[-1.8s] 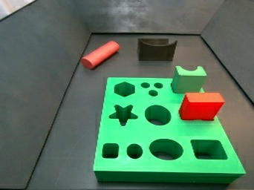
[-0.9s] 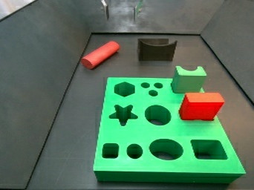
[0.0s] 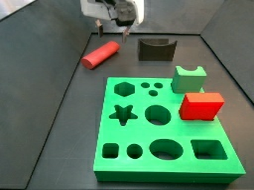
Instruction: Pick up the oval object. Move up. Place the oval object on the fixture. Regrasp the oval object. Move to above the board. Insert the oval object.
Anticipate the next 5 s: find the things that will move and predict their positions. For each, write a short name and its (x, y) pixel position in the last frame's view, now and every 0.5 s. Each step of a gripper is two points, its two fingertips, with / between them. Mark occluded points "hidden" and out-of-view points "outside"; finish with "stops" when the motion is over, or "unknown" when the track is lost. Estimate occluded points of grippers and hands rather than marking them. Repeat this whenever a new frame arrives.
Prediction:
red oval peg: (101, 55) (101, 55) (101, 56) (102, 55) (102, 53) (101, 45) (100, 33) (98, 17) (102, 5) (119, 1) (137, 0)
gripper: (124, 43)/(103, 38) (122, 52)/(104, 46) (117, 53)/(110, 51) (120, 52)/(112, 49) (118, 53)/(110, 50) (118, 42)/(110, 39) (119, 32)/(110, 30) (118, 17)/(109, 15) (120, 2)/(110, 1) outside outside

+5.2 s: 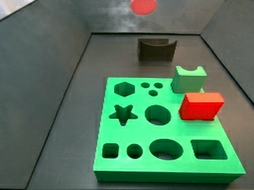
red oval peg: (143, 0) (151, 0) (155, 0) (159, 0) (160, 11) (160, 25) (159, 37) (158, 40) stops
gripper: outside (156, 3)/(144, 4) (160, 2)/(149, 3) (165, 3)/(153, 3) (162, 24)/(151, 23) (161, 41)/(151, 41) (161, 48)/(151, 48) (169, 41)/(147, 40) (173, 24)/(148, 23) (162, 23)/(137, 21) (149, 23)/(124, 21)

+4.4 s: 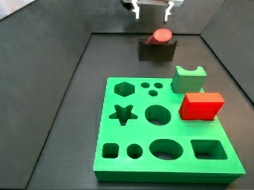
gripper: (164, 23)/(140, 21) (151, 23)/(127, 21) (139, 30)/(115, 26) (135, 43)/(113, 35) (132, 46)/(116, 33) (130, 47)/(121, 30) (127, 47)/(125, 28) (134, 47)/(134, 27) (145, 47)/(144, 27) (154, 48)/(153, 27) (160, 48)/(159, 27)

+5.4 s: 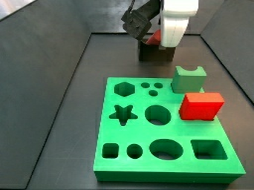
red oval peg: (158, 40) (158, 40) (158, 40) (158, 40) (158, 40) (158, 40) (158, 40) (158, 40) (159, 27) (160, 15) (161, 2)
gripper: (163, 48)/(162, 27) (163, 48)/(162, 27) (163, 48)/(162, 27) (163, 48)/(162, 27) (163, 48)/(162, 27) (163, 48)/(162, 27) (163, 48)/(162, 27) (163, 48)/(162, 27) (163, 30)/(162, 21) (164, 10)/(164, 1) outside

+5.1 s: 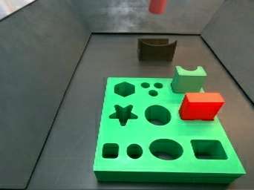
red oval peg: (161, 0) hidden hidden (132, 0) (115, 0) (110, 2) (114, 3) (120, 14) (126, 27) (130, 38) (129, 43)
gripper: outside outside outside outside outside outside outside outside outside (145, 7)/(121, 7) (144, 9)/(121, 8)

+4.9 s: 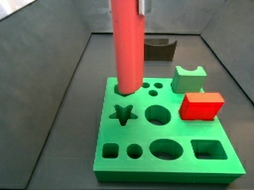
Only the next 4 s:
red oval peg: (129, 45) (129, 37) (147, 61) (166, 85) (173, 100) (172, 108) (171, 117) (172, 126) (175, 132)
green shape-sorting board: (163, 128) (163, 128) (163, 128) (163, 128) (163, 128) (163, 128) (162, 128) (164, 128) (168, 127)
gripper: (145, 13)/(121, 11) (143, 2)/(123, 1) (160, 16)/(141, 10) (180, 63)/(164, 50) (194, 104)/(181, 84) (186, 112)/(177, 91) (183, 113)/(177, 93) (182, 135)/(178, 112) (186, 144)/(182, 120)

